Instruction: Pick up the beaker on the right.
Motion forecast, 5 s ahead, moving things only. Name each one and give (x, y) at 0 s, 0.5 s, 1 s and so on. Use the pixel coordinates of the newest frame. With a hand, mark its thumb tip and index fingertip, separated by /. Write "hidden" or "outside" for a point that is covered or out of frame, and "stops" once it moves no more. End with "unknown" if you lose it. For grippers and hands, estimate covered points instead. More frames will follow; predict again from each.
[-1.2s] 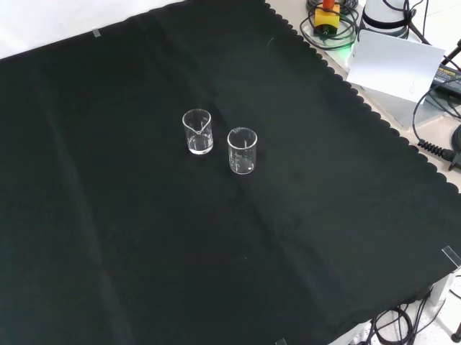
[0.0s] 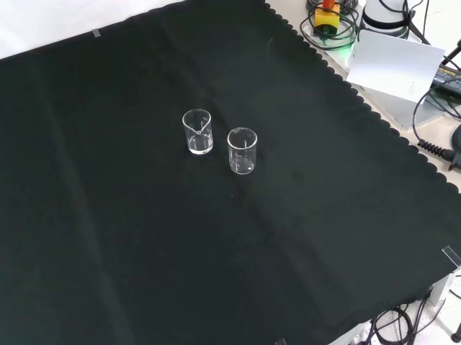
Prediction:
white and black robot hand: outside outside (190, 45)/(146, 38) (188, 59)/(142, 51) (185, 81)/(136, 73) (197, 85)/(147, 82) (210, 88)/(159, 90) (217, 94)/(166, 99) (216, 103)/(166, 109) (216, 114)/(166, 121) (217, 120)/(167, 128)

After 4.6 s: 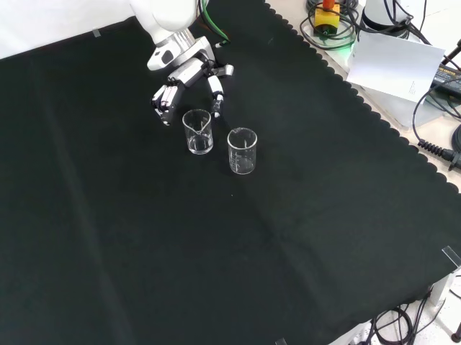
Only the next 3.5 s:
white and black robot hand: (216, 116)/(166, 124) (218, 121)/(167, 129) (218, 126)/(167, 134) (218, 128)/(170, 137) (218, 130)/(172, 139) (217, 133)/(172, 140) (215, 134)/(175, 141) (217, 136)/(180, 141)

